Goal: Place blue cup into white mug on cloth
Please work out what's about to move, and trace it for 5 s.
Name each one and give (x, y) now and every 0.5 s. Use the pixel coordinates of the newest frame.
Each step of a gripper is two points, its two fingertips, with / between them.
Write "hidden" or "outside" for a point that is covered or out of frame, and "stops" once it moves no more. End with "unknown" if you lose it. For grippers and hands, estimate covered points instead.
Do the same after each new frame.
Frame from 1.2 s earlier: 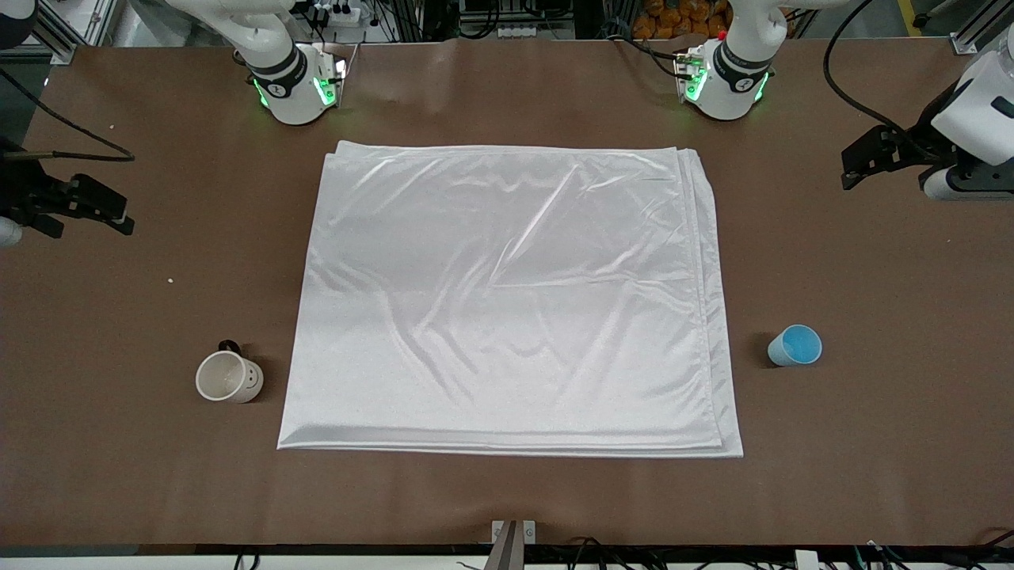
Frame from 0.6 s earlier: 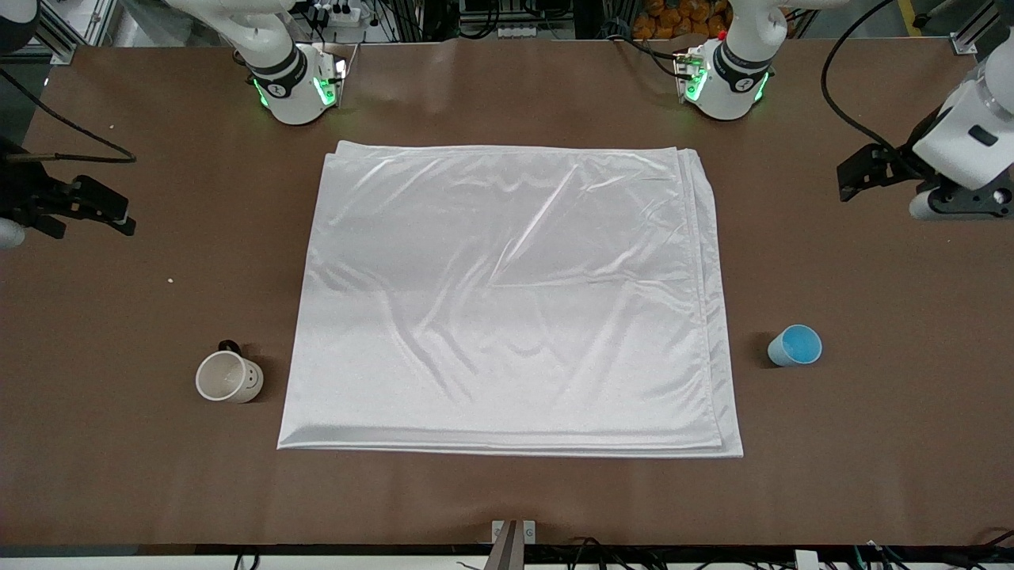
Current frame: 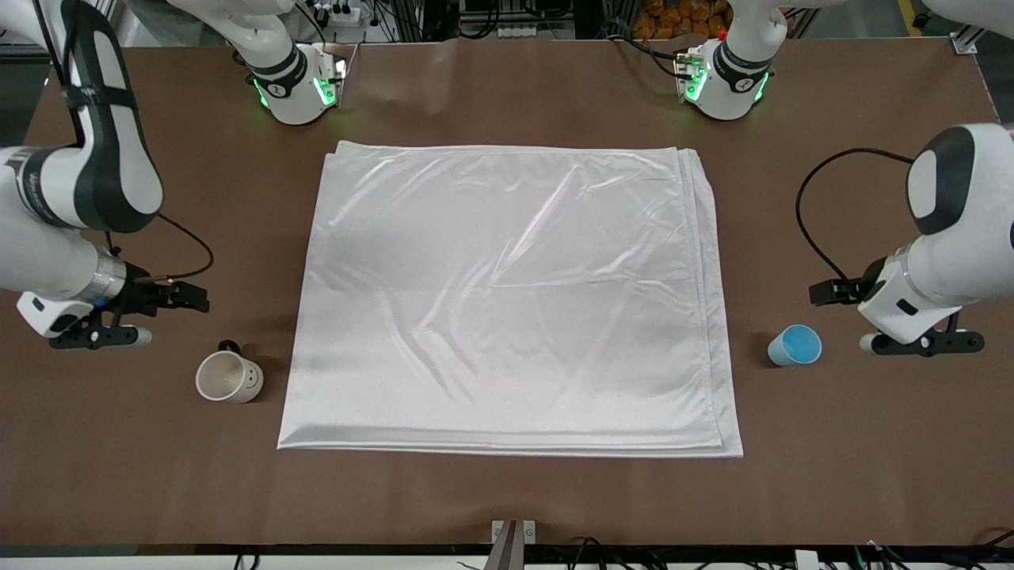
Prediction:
white mug: (230, 375) (230, 375) (227, 379) (225, 383) (262, 380) (310, 374) (385, 345) (460, 315) (522, 292) stops
blue cup: (795, 345) (795, 345) (795, 345) (795, 345) (795, 345) (795, 345) (787, 350) (779, 355) (756, 355) (667, 330) (586, 305)
robot's left gripper: (817, 301)/(876, 298) (811, 351)/(862, 347) (796, 358)/(843, 355) (794, 356)/(840, 352) (797, 357)/(844, 354) (800, 351)/(847, 346) (808, 341)/(828, 339) (814, 342)/(815, 342) (784, 352)/(785, 352) (684, 331)/(686, 330) (596, 291)/(598, 290)
robot's right gripper: (156, 310)/(204, 307) (192, 340)/(235, 336) (206, 354)/(244, 350) (218, 357)/(236, 356) (232, 364)/(241, 363) (303, 345)/(313, 343) (417, 303)/(426, 302) (488, 271)/(497, 270) (517, 263)/(525, 261) (517, 270)/(531, 268) (499, 255)/(544, 250)

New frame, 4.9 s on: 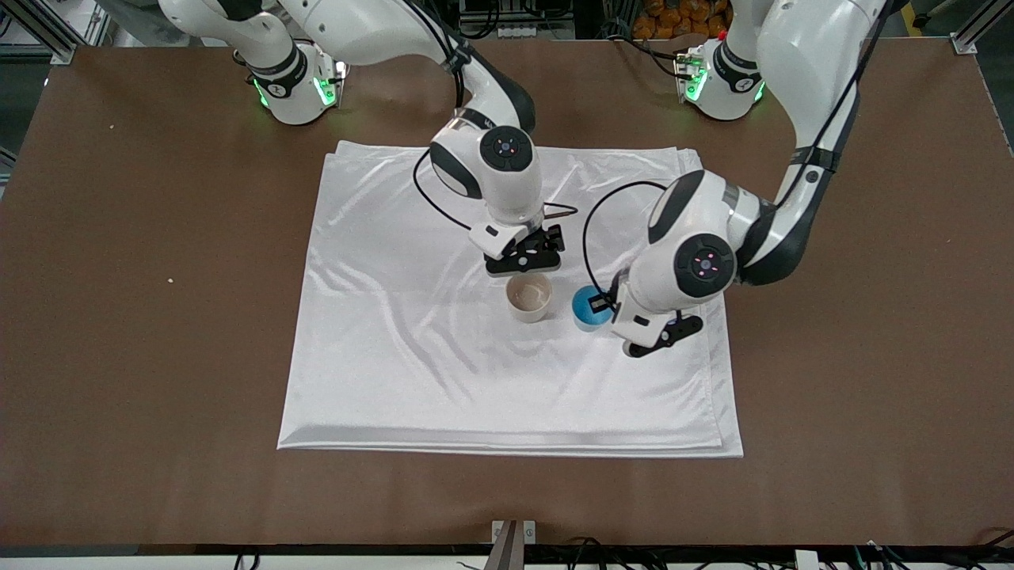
blue cup: (593, 309) (552, 289) (527, 279) (526, 284) (528, 291) stops
robot's left gripper: (608, 297)/(609, 297) (570, 278)/(571, 278) (537, 259)/(538, 258) (540, 271)/(541, 270) (541, 280)/(545, 278) (557, 313)/(593, 298) (705, 367)/(750, 353) (791, 352)/(841, 346) (859, 295)/(921, 293) (868, 204)/(940, 204) (854, 194)/(922, 195)
robot's right gripper: (505, 263)/(545, 258) (447, 214)/(500, 212) (314, 208)/(376, 209) (166, 217)/(234, 217) (124, 251)/(188, 250) (100, 247)/(162, 247) stops

